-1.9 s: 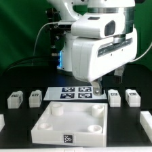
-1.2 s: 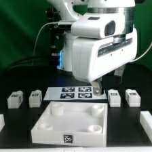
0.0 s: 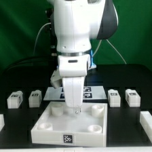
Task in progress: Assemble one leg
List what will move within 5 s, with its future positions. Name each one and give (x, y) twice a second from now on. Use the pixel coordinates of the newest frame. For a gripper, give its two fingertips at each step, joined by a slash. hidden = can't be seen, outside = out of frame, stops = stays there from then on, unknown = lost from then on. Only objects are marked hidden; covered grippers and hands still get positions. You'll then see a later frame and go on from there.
white square tabletop: (72, 123) (72, 123) (76, 124) (80, 126) (96, 129) (112, 132) (114, 132) stops
gripper: (77, 112)/(78, 101) (76, 112)/(76, 105) (76, 109)/(76, 108) (76, 109)/(76, 108) (91, 113)/(91, 112) (107, 116)/(107, 115) (107, 118)/(106, 115) (108, 122)/(105, 111) (108, 123)/(105, 111) (110, 111)/(113, 101) (126, 100)/(142, 93)

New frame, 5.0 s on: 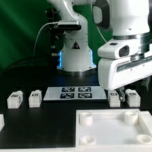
white table leg with tags: (133, 98) (133, 98) (133, 98) (133, 98) (133, 98) (133, 98) (135, 98) (135, 98) (135, 94) (132, 77) (128, 71)
gripper: (126, 100)/(142, 93) (126, 97)/(149, 93) (125, 95)/(148, 92) (126, 93)/(148, 91) (128, 95)/(150, 92) (128, 99)/(149, 97) (128, 101)/(146, 99) (132, 100)/(142, 99) (132, 99)/(142, 97) (130, 72)/(141, 70) (122, 73)/(134, 70)

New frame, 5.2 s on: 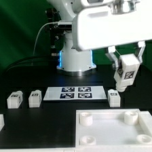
white table leg with tags: (126, 72) (119, 80) (129, 91) (140, 102) (150, 113) (147, 117) (144, 121) (142, 122) stops
gripper: (123, 68)/(136, 65) (113, 71)/(127, 70) (131, 95)/(144, 93) (150, 104)/outside (145, 105)/outside (139, 110)/outside (137, 116)/(151, 114) (133, 119)/outside (130, 121)/outside (130, 121)/outside (130, 121)/outside

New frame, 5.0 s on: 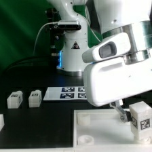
white table leg with tags: (142, 122) (144, 122) (147, 123) (145, 122) (143, 123) stops
gripper: (130, 121)/outside (134, 120)/outside (138, 120)/outside (135, 123)/(149, 118) (138, 121)/outside (141, 119)/outside (131, 116)/outside (126, 118)/outside (138, 115)/outside (135, 114)/(150, 116) (135, 113)/(141, 118)

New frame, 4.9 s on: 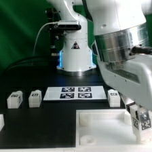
white table leg with tags: (142, 123) (148, 123) (142, 123) (142, 123) (144, 123) (145, 123) (148, 123) (146, 124) stops
gripper: (134, 113)/(142, 118) (145, 110)/(150, 117) (137, 109)/outside (131, 114)/outside (137, 115)/outside (140, 113)/outside (151, 112)/outside (142, 109)/outside (133, 112)/outside (140, 115)/outside (143, 114)/outside

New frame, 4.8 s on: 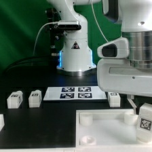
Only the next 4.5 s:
white table leg with tags: (147, 124) (144, 124) (145, 124) (146, 125) (147, 125) (146, 125) (146, 124) (146, 125) stops
gripper: (143, 114)/outside (143, 115)/(151, 120) (146, 115)/(151, 120) (134, 116)/outside (134, 119)/outside (141, 118)/outside (144, 116)/outside (144, 114)/outside (136, 116)/outside (130, 121)/outside

